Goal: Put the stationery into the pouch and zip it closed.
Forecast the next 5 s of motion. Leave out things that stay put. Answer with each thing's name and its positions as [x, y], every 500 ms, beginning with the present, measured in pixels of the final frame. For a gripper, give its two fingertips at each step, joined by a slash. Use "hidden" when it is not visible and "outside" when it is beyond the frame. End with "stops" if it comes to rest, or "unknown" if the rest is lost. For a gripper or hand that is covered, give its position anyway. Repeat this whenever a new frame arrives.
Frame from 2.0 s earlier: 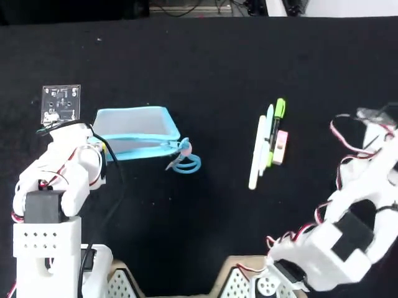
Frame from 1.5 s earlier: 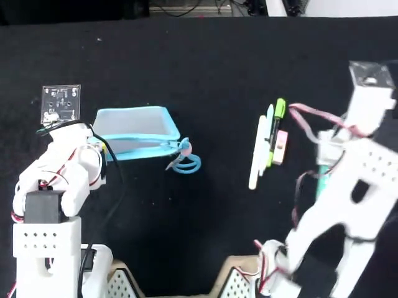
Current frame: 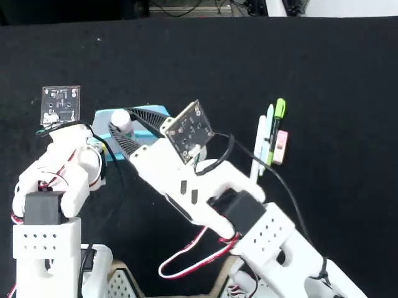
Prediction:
green and white glue stick: [125, 127] [136, 139] [144, 152] [142, 156] [133, 153] hidden [143, 123] stops
pink eraser: [280, 147] [280, 147] [280, 147] [280, 147] [280, 147] [280, 147] [280, 147] [280, 147] [280, 147] [280, 147] [292, 151]
right gripper: [110, 124]/[126, 109] [123, 138]/[139, 124] [134, 156]/[147, 140] [138, 165]/[150, 149] [134, 163]/[146, 148] [118, 158]/[135, 138] [159, 147]/[179, 126] [248, 131]/[272, 126] [274, 138]/[295, 140] [275, 143]/[292, 146] [303, 146]/[318, 151]

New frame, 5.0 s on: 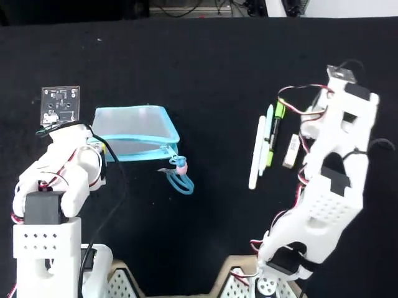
pink eraser: [292, 151] [292, 151] [292, 150] hidden hidden hidden hidden hidden hidden hidden [338, 223]
right gripper: [303, 146]/[318, 151] [292, 140]/[308, 145] [287, 143]/[300, 147] [302, 147]/[314, 151] [322, 159]/[334, 163] [347, 187]/[358, 192] [340, 196]/[352, 198] [337, 194]/[353, 196] [338, 192]/[351, 195] [339, 193]/[350, 195] [333, 205]/[346, 207]

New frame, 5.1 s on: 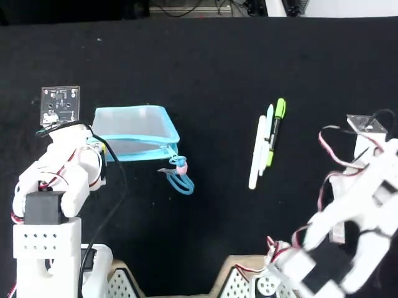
pink eraser: [338, 223] [275, 187] [211, 151] [158, 132] [152, 124] [149, 125] [144, 133] [138, 140] [144, 147] [149, 154] [151, 158]
right gripper: [332, 208]/[345, 210] [266, 176]/[280, 172] [199, 144]/[215, 135] [146, 127]/[159, 116] [141, 119]/[153, 107] [138, 120]/[150, 108] [132, 128]/[144, 117] [126, 137]/[137, 125] [134, 147]/[144, 134] [142, 156]/[151, 143] [145, 162]/[155, 148]

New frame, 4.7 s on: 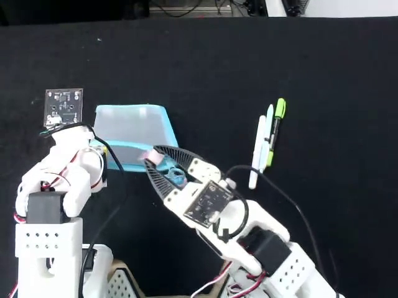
blue mesh zipper pouch: [134, 138] [134, 138] [135, 136] [135, 135] [135, 135] [135, 135] [135, 134] [135, 131] stops
pink eraser: [152, 157] [149, 157] [137, 148] [134, 138] [130, 128] [128, 122] [128, 121] [129, 119] stops
right gripper: [145, 160]/[154, 147] [143, 161]/[152, 147] [130, 151]/[138, 138] [132, 158]/[142, 142] [135, 166]/[146, 146] [172, 152]/[189, 136] [246, 116]/[271, 111] [262, 117]/[283, 116] [272, 114]/[289, 117] [273, 110]/[286, 113] [279, 109]/[291, 111]

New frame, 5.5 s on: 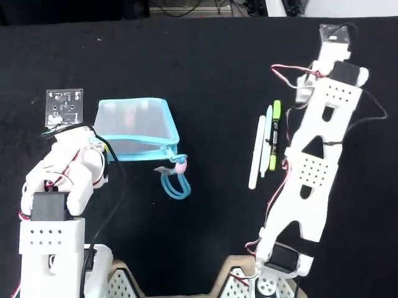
green and black highlighter: [275, 135] [275, 135] [274, 137] [296, 133] [307, 145] [313, 158] hidden hidden hidden hidden [311, 191]
right gripper: [296, 104]/[310, 108] [271, 109]/[284, 110] [269, 112]/[279, 113] [286, 110]/[296, 111] [297, 123]/[307, 122] [307, 143]/[317, 142] [326, 174]/[336, 173] [326, 178]/[339, 177] [327, 179]/[341, 178] [329, 179]/[339, 178] [306, 157]/[317, 158]

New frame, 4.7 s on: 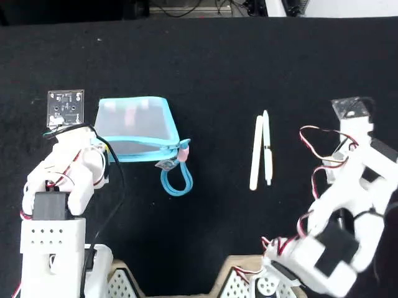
green and white glue stick: [145, 117] [145, 117] [145, 117] [145, 117] [144, 117] [144, 117] [143, 118] [141, 118] [141, 112] stops
green and black highlighter: [341, 208] [290, 180] [203, 142] [182, 144] [161, 145] [145, 145] [147, 138] [149, 132] [149, 131] [139, 137] [119, 151]
left gripper: [96, 147]/[101, 149] [96, 147]/[101, 149] [96, 147]/[101, 149] [97, 147]/[102, 149] [97, 147]/[102, 149] [97, 147]/[102, 150] [96, 148]/[101, 150] [94, 149]/[99, 151] [96, 140]/[101, 143] stops
right gripper: [331, 179]/[341, 179] [290, 143]/[302, 145] [193, 107]/[208, 98] [175, 113]/[188, 103] [156, 118]/[168, 109] [140, 122]/[152, 112] [139, 119]/[151, 108] [138, 117]/[151, 105] [137, 120]/[149, 109] [138, 142]/[149, 130] [124, 171]/[129, 154]

